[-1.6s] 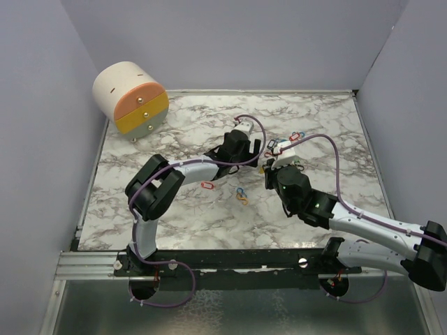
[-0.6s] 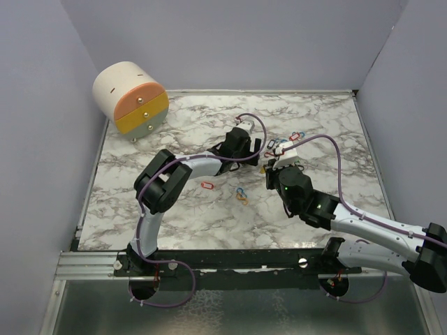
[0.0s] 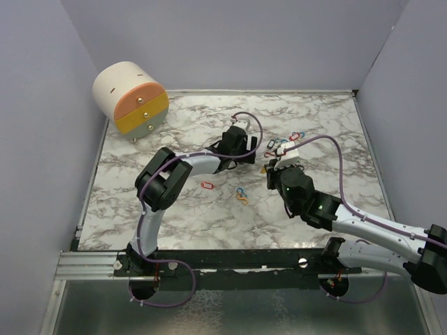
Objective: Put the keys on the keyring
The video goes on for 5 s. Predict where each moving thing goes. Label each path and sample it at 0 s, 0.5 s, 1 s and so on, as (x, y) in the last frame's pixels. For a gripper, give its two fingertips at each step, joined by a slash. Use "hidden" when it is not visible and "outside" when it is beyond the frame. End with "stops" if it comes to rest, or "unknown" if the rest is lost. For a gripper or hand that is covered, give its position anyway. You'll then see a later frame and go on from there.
robot's left gripper: (235, 151)/(253, 155) (211, 152)/(231, 153) (211, 153)/(230, 154) (207, 158)/(227, 158) (206, 157)/(226, 157) (225, 175)/(245, 179) (232, 193)/(253, 200) (233, 197)/(254, 204) (230, 195)/(248, 201) (220, 197)/(238, 203) (228, 194)/(244, 200)

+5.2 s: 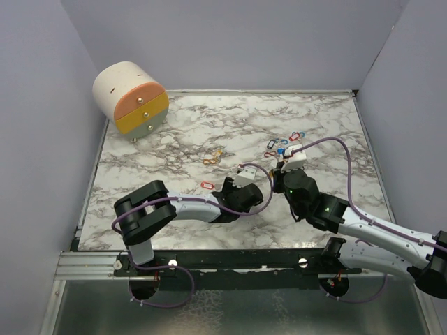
key with yellow tag: (271, 174) (271, 174) (271, 174) (271, 174) (271, 174) (271, 174) (263, 178) (254, 183) stops
robot's left gripper: (230, 194)/(245, 199) (232, 196)/(241, 200) (229, 197)/(236, 200) (228, 192)/(237, 196) (231, 192)/(238, 195) (234, 194)/(236, 195) (233, 189)/(235, 190) (237, 179)/(239, 180) (230, 181)/(232, 182) (228, 185)/(231, 186) (225, 185)/(234, 188)
robot's right gripper: (273, 169)/(274, 169) (273, 169)/(274, 169) (273, 169)/(274, 168) (273, 169)/(274, 168) (273, 169)/(274, 169) (273, 169)/(274, 169) (263, 176)/(264, 175) (252, 179)/(252, 179) stops

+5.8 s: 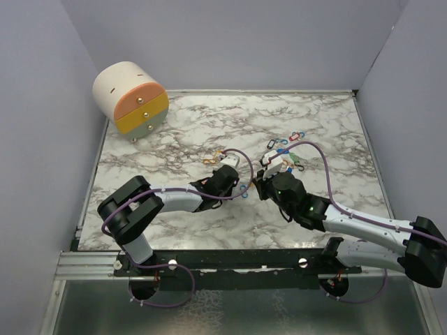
key with yellow tag: (253, 184) (250, 186) (246, 189) (242, 191) (242, 191) (249, 184) stops
robot's left gripper: (229, 187)/(230, 188) (228, 184)/(229, 184) (234, 184)/(234, 184) (236, 184)/(237, 184) (236, 184)/(237, 184) (231, 190)/(231, 190) (227, 188)/(233, 191) (226, 188)/(235, 192) (228, 188)/(237, 191) (229, 188)/(238, 192) (229, 186)/(236, 188)
robot's right gripper: (253, 179)/(254, 178) (249, 183)/(250, 182) (242, 187)/(243, 186) (241, 188)/(242, 187) (241, 187)/(242, 186) (247, 177)/(248, 177) (249, 177)/(250, 177) (251, 178)/(251, 177) stops

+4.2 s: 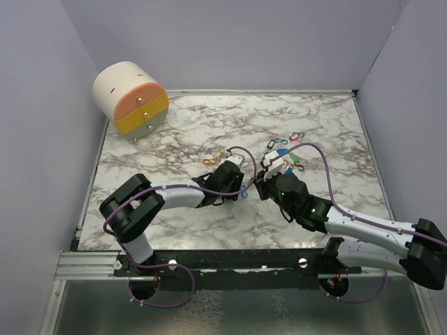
key with yellow tag: (252, 184) (252, 184) (252, 184) (252, 184) (252, 184) (250, 186) (248, 189) stops
robot's left gripper: (230, 188)/(239, 191) (228, 187)/(238, 190) (229, 186)/(236, 188) (229, 188)/(237, 190) (232, 189)/(234, 190) (229, 192)/(230, 192) (235, 190)/(236, 190) (234, 189)/(236, 190) (238, 183)/(240, 183) stops
robot's right gripper: (252, 178)/(253, 177) (253, 178)/(254, 178) (253, 178)/(254, 177) (253, 178)/(254, 177) (253, 178)/(254, 177) (251, 183)/(252, 182) (246, 185)/(247, 184) (242, 184)/(243, 183) (248, 186)/(249, 186) stops

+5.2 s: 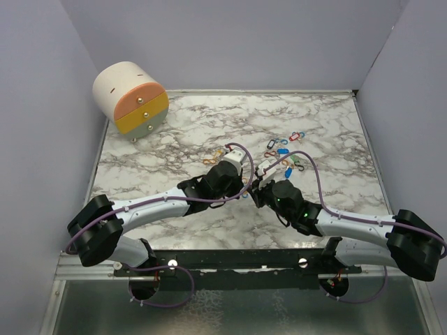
key with yellow tag: (248, 191) (248, 191) (248, 190) (249, 188) (253, 182) (254, 174) hidden hidden (270, 172) stops
orange S-shaped carabiner: (244, 182) (244, 182) (244, 183) (247, 184) (252, 180) (254, 172) hidden hidden (270, 167) stops
robot's left gripper: (241, 184)/(243, 185) (241, 185)/(243, 186) (241, 186)/(243, 187) (239, 186)/(245, 189) (222, 180)/(245, 187) (208, 182)/(231, 186) (206, 186)/(230, 190) (220, 187)/(242, 191) (235, 189)/(257, 194) (238, 189)/(253, 192) (241, 190)/(249, 192)
robot's right gripper: (246, 187)/(247, 186) (246, 186)/(247, 185) (248, 185)/(249, 184) (249, 183)/(250, 182) (252, 180)/(253, 180) (259, 166)/(260, 166) (262, 162)/(276, 160) (267, 157)/(280, 156) (274, 156)/(287, 155) stops

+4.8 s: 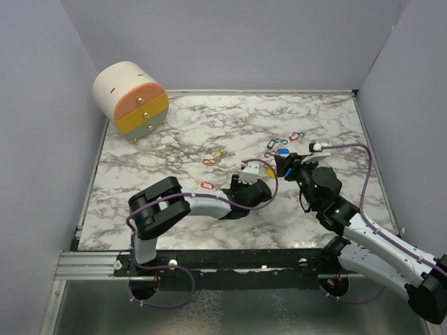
key with red tag: (210, 186) (210, 186) (210, 186) hidden (210, 186) (210, 186) (210, 186) (210, 186) (209, 186) (221, 177) (232, 168)
robot's left gripper: (239, 190)/(251, 193) (244, 190)/(246, 191) (237, 190)/(238, 191) (212, 175)/(213, 175) (194, 177)/(195, 177) (187, 174)/(188, 174) (182, 175)/(184, 175) (182, 176)/(183, 176) (182, 176)/(183, 176) (190, 175)/(192, 175) (210, 172)/(211, 172)
robot's right gripper: (276, 155)/(289, 154) (276, 156)/(289, 155) (275, 157)/(287, 156) (250, 177)/(257, 173) (218, 184)/(224, 179) (206, 182)/(211, 176) (204, 187)/(209, 179) (203, 186)/(206, 182) (204, 185)/(205, 184) (218, 178)/(219, 177) (233, 164)/(234, 164)

